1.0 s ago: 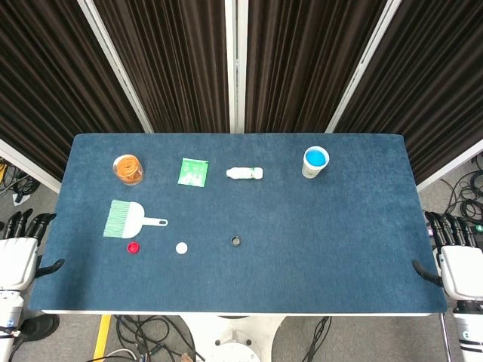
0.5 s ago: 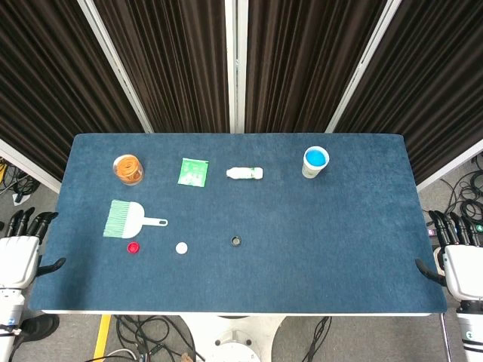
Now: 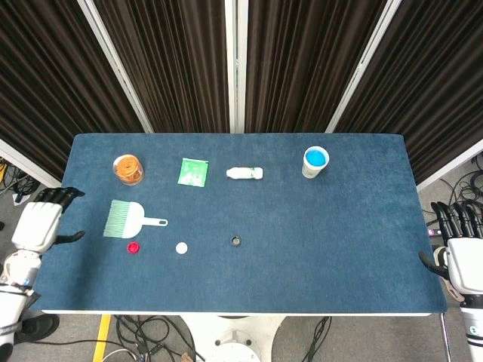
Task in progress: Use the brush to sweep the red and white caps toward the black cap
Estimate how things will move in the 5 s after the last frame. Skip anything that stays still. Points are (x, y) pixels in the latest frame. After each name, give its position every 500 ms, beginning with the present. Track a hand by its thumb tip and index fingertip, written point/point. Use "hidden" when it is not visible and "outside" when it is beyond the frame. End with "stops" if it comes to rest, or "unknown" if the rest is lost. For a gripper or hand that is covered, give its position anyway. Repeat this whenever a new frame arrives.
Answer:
mint green hand brush: (130, 219) (130, 219) (130, 219) (130, 219) (130, 219) (130, 220) (130, 221) (124, 220) (124, 235) (140, 241) (172, 238)
left robot hand: (84, 233)/(84, 194) (122, 218)/(125, 191) (138, 222)/(146, 199) (146, 225)/(157, 207) (147, 227)/(159, 209) (147, 228)/(159, 210) (146, 223)/(154, 207) (138, 217)/(140, 201) (134, 231)/(135, 215) (151, 238)/(151, 224) (184, 233)/(184, 219)

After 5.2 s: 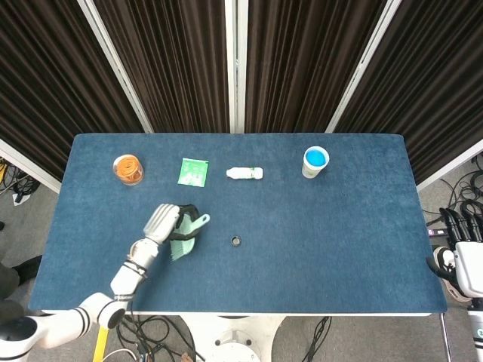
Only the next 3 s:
mint green hand brush: (185, 236) (213, 232) (226, 229) (208, 221) (160, 217) (142, 225) (142, 225)
left robot hand: (197, 232)/(197, 216) (225, 225)/(224, 210) (238, 221)/(237, 207) (221, 216)/(221, 200) (172, 214)/(176, 194) (135, 220)/(139, 191) (109, 213)/(109, 179)

